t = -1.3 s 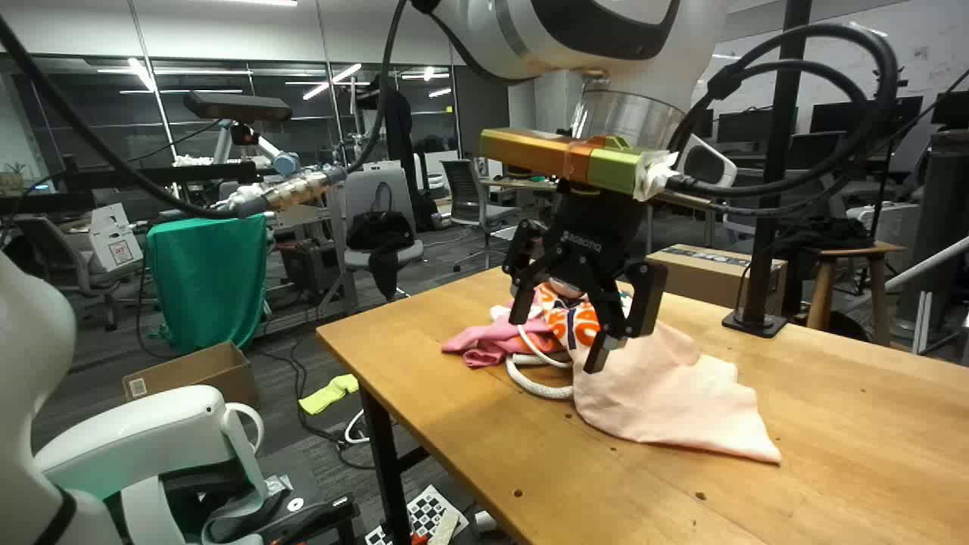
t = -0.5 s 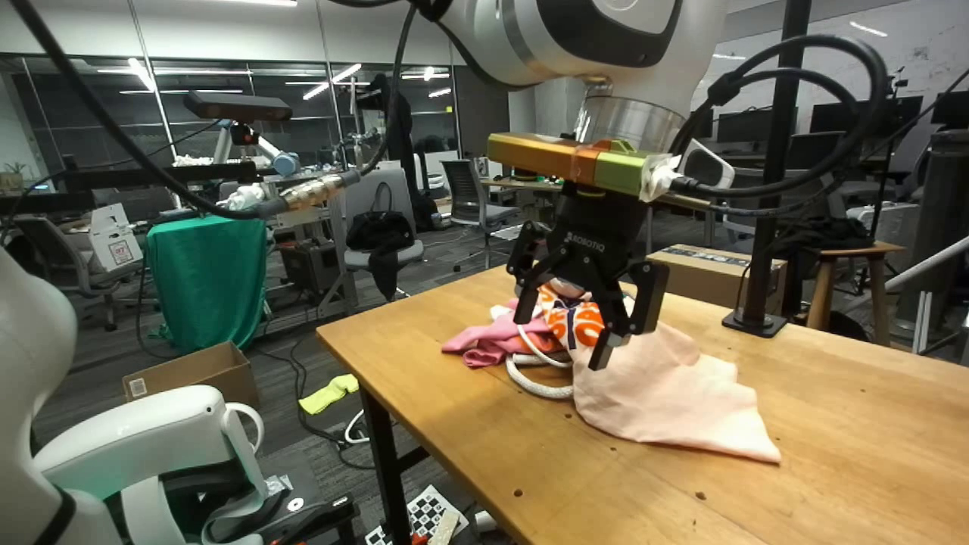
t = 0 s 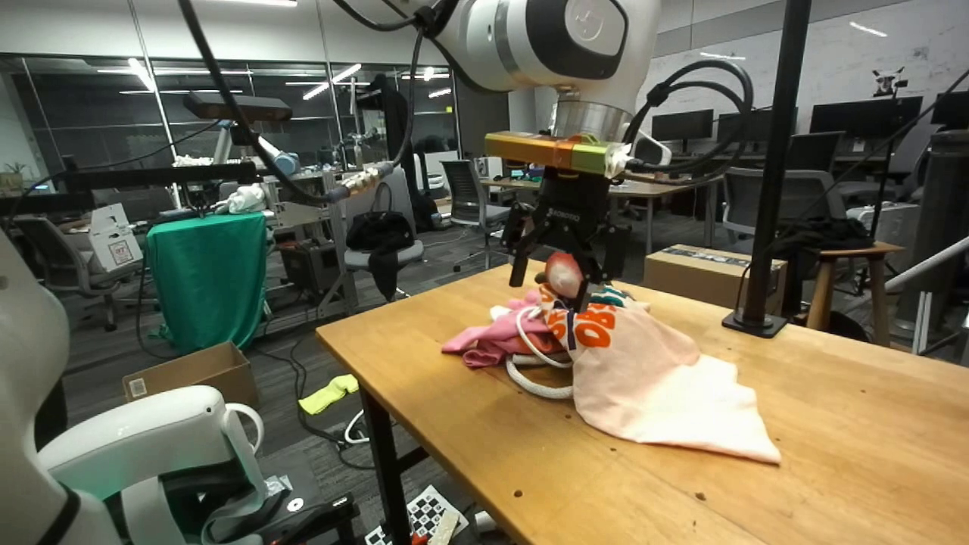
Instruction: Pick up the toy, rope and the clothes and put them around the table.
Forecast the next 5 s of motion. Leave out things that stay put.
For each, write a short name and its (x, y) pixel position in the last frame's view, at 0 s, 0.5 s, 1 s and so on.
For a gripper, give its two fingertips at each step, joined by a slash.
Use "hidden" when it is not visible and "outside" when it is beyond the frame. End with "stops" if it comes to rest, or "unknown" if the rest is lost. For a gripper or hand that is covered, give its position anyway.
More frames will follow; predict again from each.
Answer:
red and white plush radish toy: (569, 277) (572, 277) (574, 276) (577, 276) (591, 277) (637, 265) (739, 253) (834, 254) hidden hidden (946, 457)
gripper: (580, 312)/(519, 289) (575, 276)/(525, 263) (589, 278)/(543, 266) (595, 285)/(562, 276) (594, 285)/(582, 283) (631, 269)/(622, 267) (724, 247)/(712, 245) (880, 264)/(864, 261) outside outside outside

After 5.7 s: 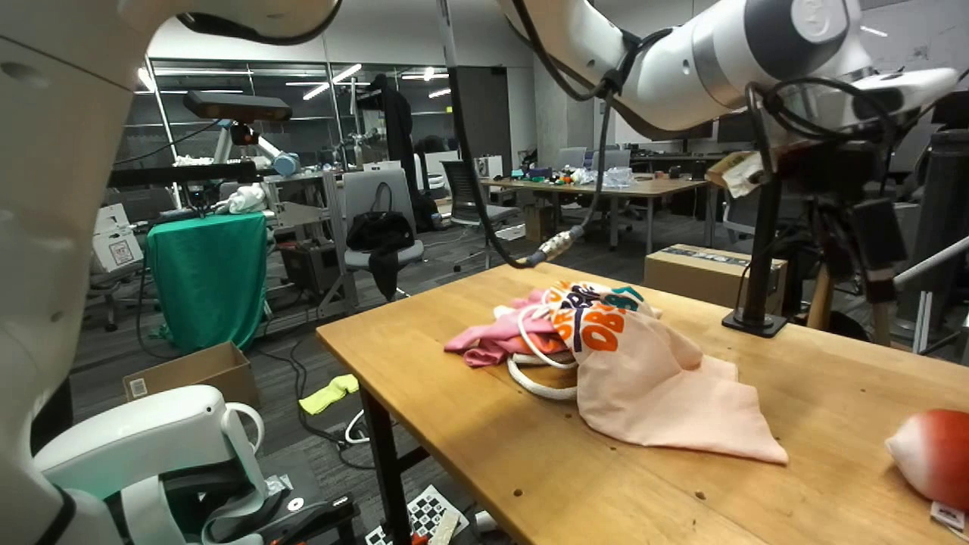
peach printed shirt: (654, 377) (655, 377) (655, 378) (656, 379) (657, 380) (659, 381) (658, 377) (656, 332) (654, 281) (639, 261) (607, 229)
gripper: (892, 302)/(851, 279) (711, 286)/(677, 273) (653, 308)/(611, 297) (648, 328)/(600, 317) (641, 334)/(600, 325) (622, 333)/(610, 330) (627, 312)/(622, 311) (647, 254)/(642, 253) (653, 180)/(648, 181) (634, 143)/(629, 144) (601, 114)/(597, 115)

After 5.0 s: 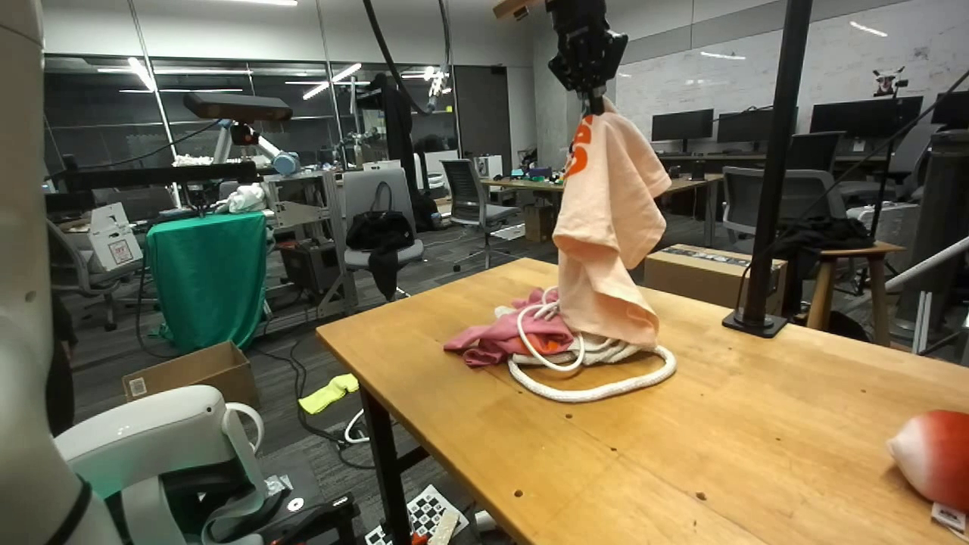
peach printed shirt: (607, 229) (574, 234) (539, 234) (524, 232) (525, 233) (530, 255) (531, 265) stops
gripper: (601, 114)/(597, 115) (554, 131)/(550, 132) (513, 151)/(510, 152) (508, 159)/(506, 158) (521, 169)/(519, 169) (520, 194)/(505, 190) (526, 206)/(497, 201) (551, 235)/(519, 230) (565, 280)/(532, 271) (569, 303)/(535, 293) (570, 315)/(536, 304)

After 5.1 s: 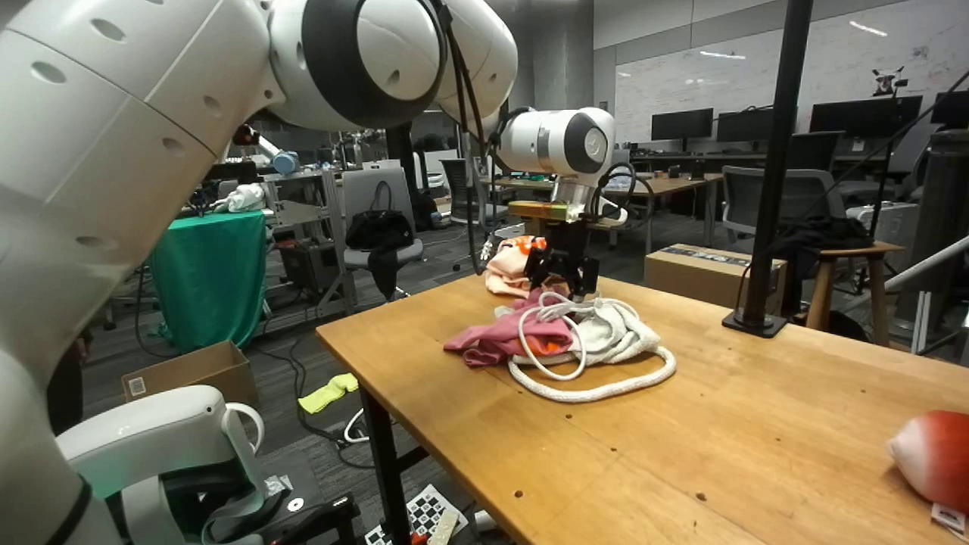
pink shirt: (510, 335) (505, 336) (513, 320) (542, 268) (571, 197) (549, 172) (527, 148) (594, 186) (724, 251) (849, 288) (880, 282)
thin white rope: (571, 330) (567, 333) (569, 322) (583, 300) (606, 279) (608, 305) (609, 332) (610, 342) stops
gripper: (569, 316)/(535, 305) (552, 322)/(533, 315) (546, 303)/(541, 302) (575, 228)/(570, 226) (597, 154)/(592, 152) (543, 88)/(539, 85) (516, 76)/(513, 73) (606, 139)/(602, 137) (739, 205)/(733, 202) (873, 228)/(864, 225) (912, 224)/(904, 220)

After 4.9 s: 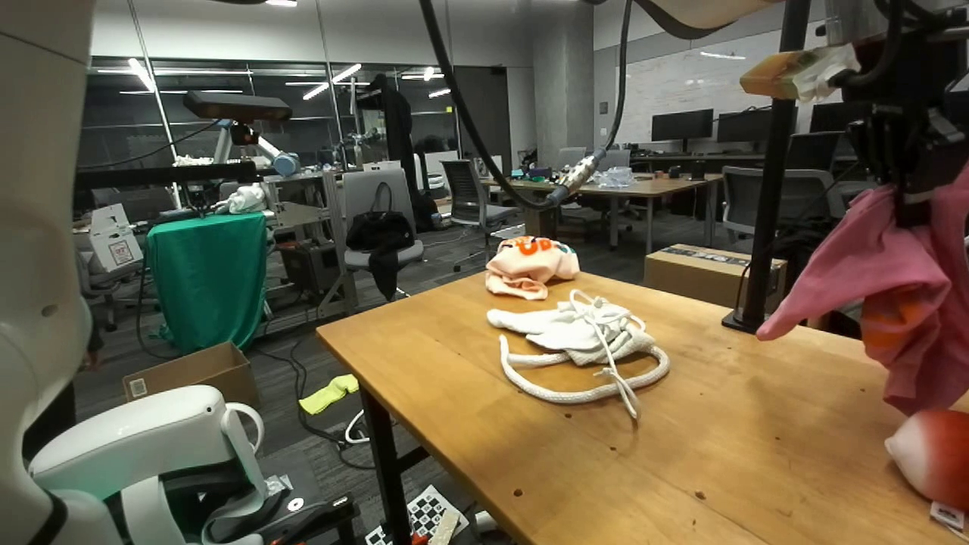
pink shirt: (893, 285) (845, 273) (815, 278) (787, 283) (799, 298) (825, 327) (851, 356) stops
gripper: (917, 225)/(908, 222) (871, 228)/(865, 223) (815, 237)/(811, 232) (795, 254)/(792, 249) (813, 260)/(809, 254) (828, 277)/(806, 252) (826, 279)/(788, 244) (736, 277)/(697, 256) (623, 296)/(586, 281) (580, 323)/(543, 308) (581, 331)/(545, 315)

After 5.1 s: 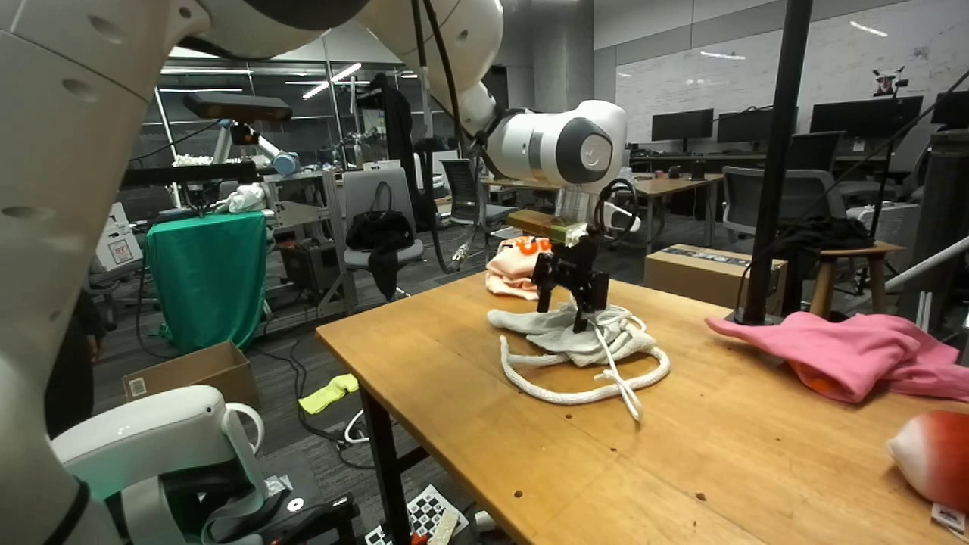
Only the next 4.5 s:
white towel: (577, 333) (577, 333) (577, 333) (577, 333) (577, 332) (576, 329) (585, 307) (605, 278) (627, 262) (648, 245)
thick white rope: (584, 371) (584, 371) (584, 371) (584, 371) (582, 370) (578, 369) (572, 365) (566, 362) stops
thin white rope: (612, 344) (612, 344) (612, 344) (612, 344) (610, 343) (607, 341) (618, 339) (634, 339) (639, 342) (644, 345)
gripper: (579, 332)/(544, 314) (567, 329)/(535, 309) (539, 328)/(508, 309) (540, 337)/(510, 318) (542, 338)/(515, 321) (536, 333)/(526, 327) (554, 286)/(550, 285) (594, 226)/(590, 225) (635, 181)/(631, 180) (646, 171)/(641, 170)

